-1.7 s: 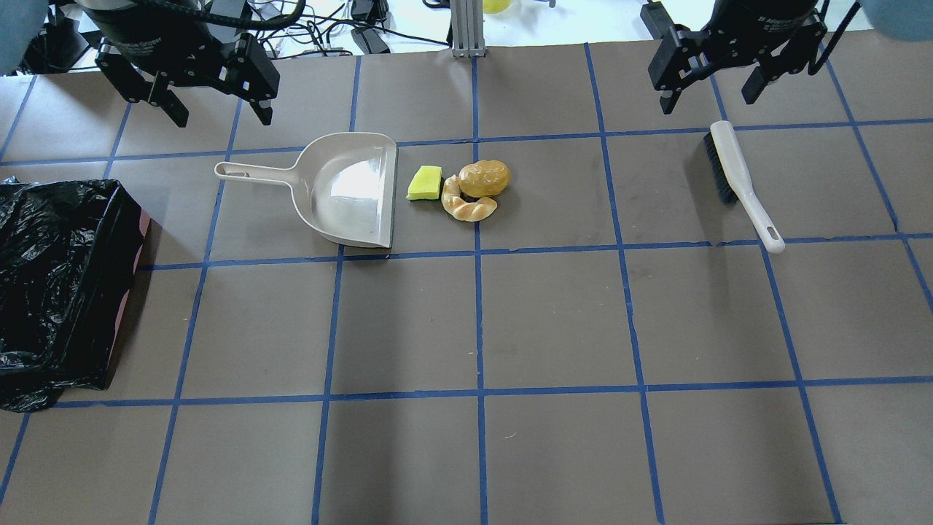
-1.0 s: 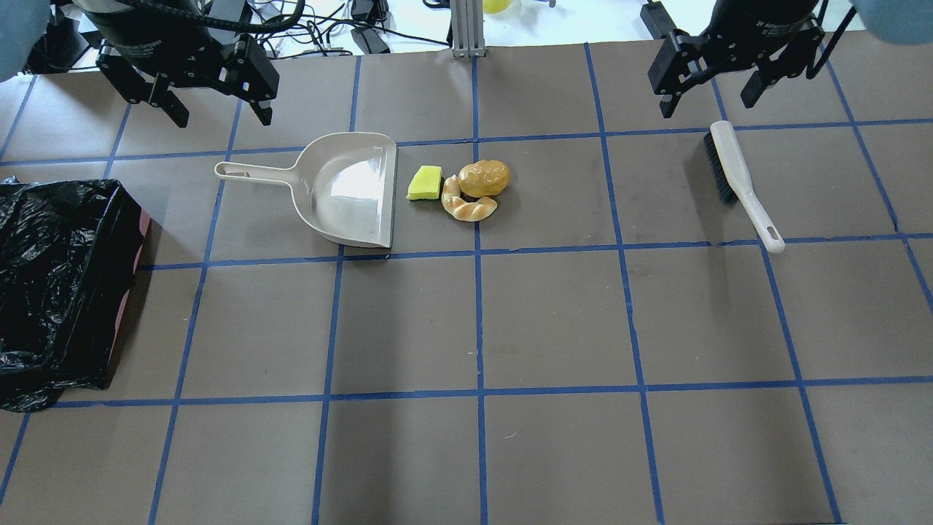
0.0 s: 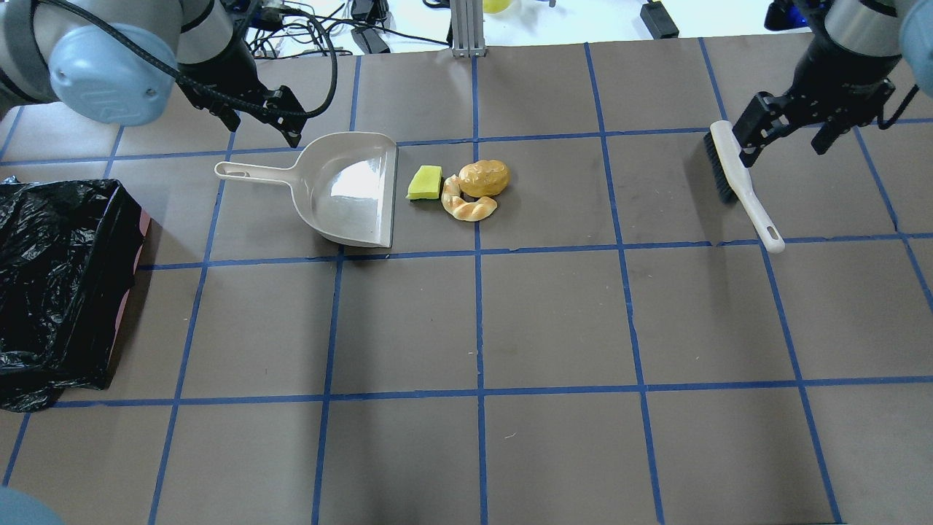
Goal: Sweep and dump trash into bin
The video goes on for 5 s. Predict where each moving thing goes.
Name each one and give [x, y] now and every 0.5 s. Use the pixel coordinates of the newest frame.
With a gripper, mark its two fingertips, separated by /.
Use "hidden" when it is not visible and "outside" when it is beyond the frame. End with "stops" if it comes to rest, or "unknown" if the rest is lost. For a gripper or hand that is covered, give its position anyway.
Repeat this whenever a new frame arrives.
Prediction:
white hand brush with black bristles: [739, 179] [739, 179] [739, 179] [739, 179] [739, 179] [739, 179] [739, 179] [731, 173] [710, 157] [690, 140] [652, 134]
robot's left gripper: [240, 130]/[296, 144] [258, 139]/[307, 153] [256, 139]/[287, 170] [267, 135]/[270, 179] [264, 154]/[253, 196] [260, 153]/[255, 196] [263, 161]/[260, 204] [265, 166]/[262, 200] [265, 176]/[264, 191] stops
robot's right gripper: [746, 162]/[813, 151] [769, 202]/[830, 192] [755, 214]/[811, 204] [744, 220]/[797, 211] [739, 227]/[790, 218] [737, 232]/[784, 225] [742, 235]/[778, 229] [747, 236]/[771, 232] [752, 232]/[767, 230] [734, 197]/[750, 195] [650, 188]/[666, 187]

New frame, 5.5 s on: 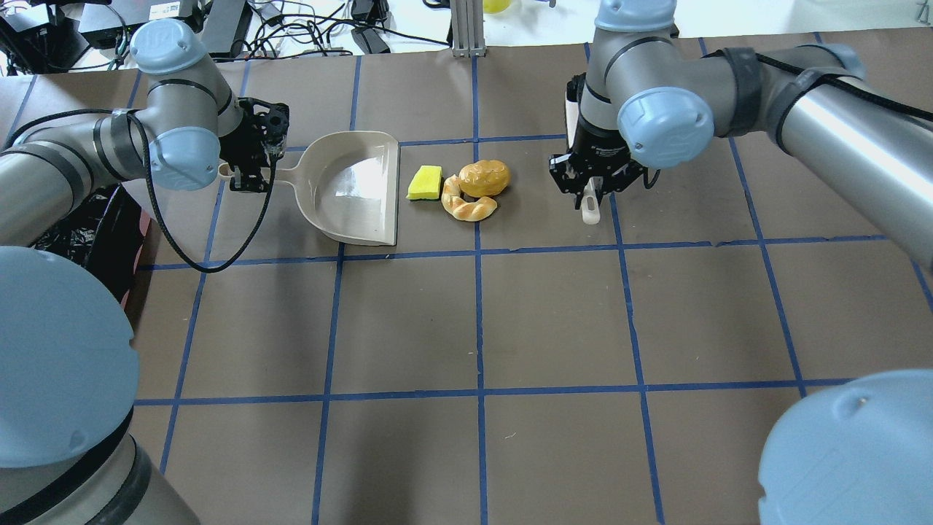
beige dustpan: [337, 185] [336, 187] [335, 188] [335, 188] [335, 188] [335, 188] [335, 188] [335, 188] [337, 182] [332, 166] [291, 131]
white hand brush with black bristles: [582, 147] [550, 170] [518, 194] [481, 212] [432, 211] [396, 210] [370, 210] [374, 206] [436, 172] [535, 127] [637, 122]
yellow sponge: [424, 182] [424, 182] [424, 182] [410, 188] [367, 191] [343, 192] [330, 193] [329, 193] [332, 188] [327, 175] [283, 147]
golden-brown potato: [484, 178] [483, 178] [481, 178] [460, 178] hidden hidden hidden hidden hidden [355, 135] [287, 110]
croissant: [465, 204] [465, 204] [465, 204] [445, 208] [399, 206] hidden hidden [347, 213] [350, 209] [347, 196] [305, 160]
robot's left gripper: [268, 177]/[266, 192] [266, 177]/[264, 192] [267, 178]/[264, 193] [267, 177]/[265, 192] [266, 177]/[264, 192] [266, 176]/[263, 191] [266, 176]/[264, 192] [267, 176]/[264, 191] [267, 173]/[265, 188] [267, 168]/[266, 183] [223, 162]/[224, 177]
robot's right gripper: [579, 206]/[595, 206] [532, 231]/[548, 232] [512, 248]/[527, 249] [476, 264]/[491, 266] [426, 262]/[441, 265] [381, 258]/[395, 261] [350, 258]/[365, 262] [349, 256]/[365, 260] [402, 238]/[418, 242] [528, 185]/[546, 188] [640, 179]/[658, 179]

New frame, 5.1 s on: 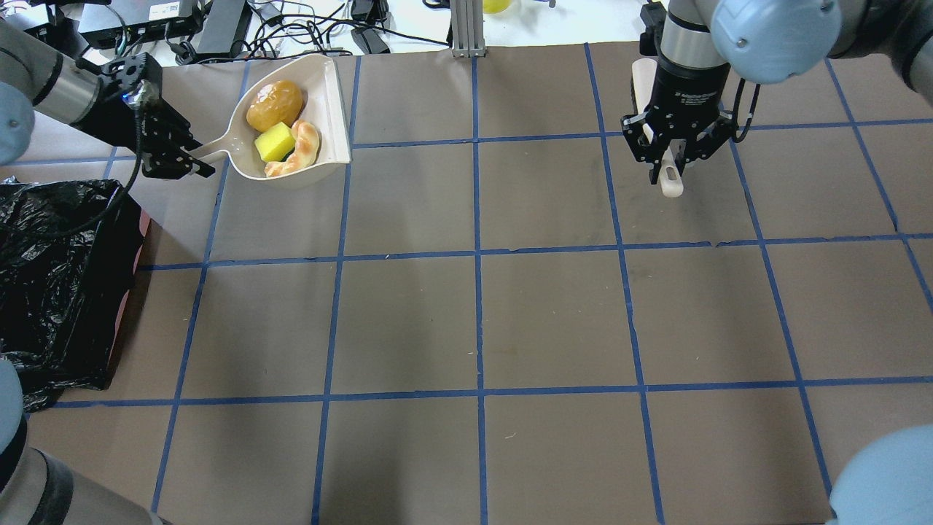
beige dustpan: [283, 124] [170, 146] [57, 167] hidden hidden hidden hidden [30, 134] [121, 118] [216, 123] [287, 137]
white hand brush with black bristles: [656, 121] [694, 136] [731, 152] [750, 166] [751, 174] [750, 176] [748, 179] [741, 184] [745, 191] stops
yellow sponge: [274, 141] hidden hidden hidden hidden hidden [20, 281] [25, 280] [25, 280] [25, 280] hidden
golden-brown potato: [274, 105] hidden hidden hidden [23, 193] [45, 217] [73, 249] stops
croissant: [297, 153] hidden hidden hidden hidden hidden [57, 303] [57, 303] [57, 303] [57, 303] hidden
robot's left gripper: [211, 160]/[212, 175] [83, 167]/[80, 184] outside outside outside outside outside outside [38, 36]/[23, 51] [147, 82]/[140, 99] [217, 123]/[215, 140]
robot's right gripper: [654, 181]/[673, 181] [742, 192]/[759, 191] [768, 208]/[785, 207] [761, 220]/[777, 219] [760, 227]/[775, 227] [759, 228]/[775, 228] [759, 230]/[775, 230] [756, 230]/[778, 229] [752, 223]/[791, 222] [767, 185]/[830, 183] [770, 155]/[842, 149]

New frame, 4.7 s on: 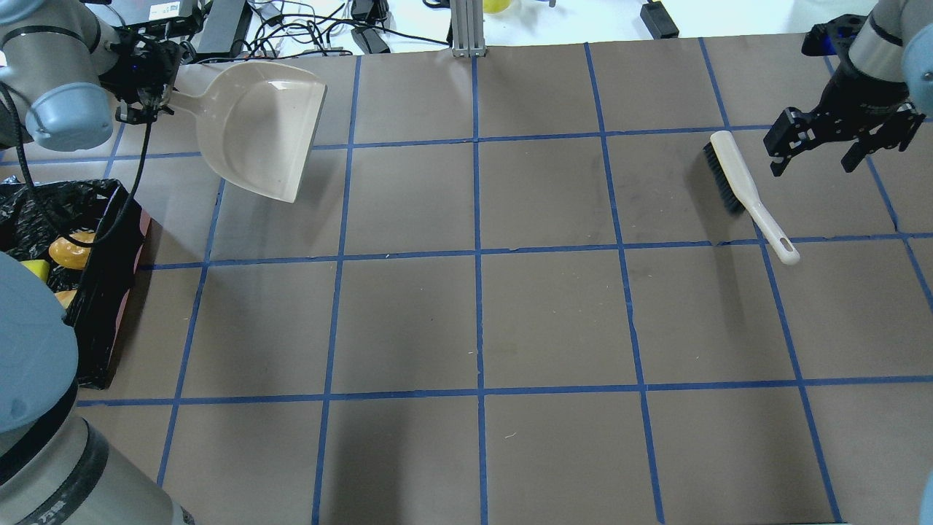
beige dustpan: [251, 125] [308, 144] [322, 168] [325, 179] [329, 186] stops
robot's left gripper: [173, 95]/[168, 112] [239, 135]/[237, 151] [255, 157]/[253, 172] [258, 164]/[255, 179] [262, 170]/[259, 185] [264, 166]/[260, 185] [260, 144]/[252, 186] [235, 140]/[238, 186] [194, 154]/[216, 202] [161, 166]/[218, 195] [166, 171]/[241, 165]
robot's right gripper: [775, 173]/[841, 169] [740, 153]/[812, 146] [672, 163]/[742, 150] [653, 158]/[726, 152] [644, 160]/[717, 154] [650, 161]/[725, 154] [651, 162]/[726, 155] [651, 163]/[726, 156] [651, 174]/[726, 167] stops

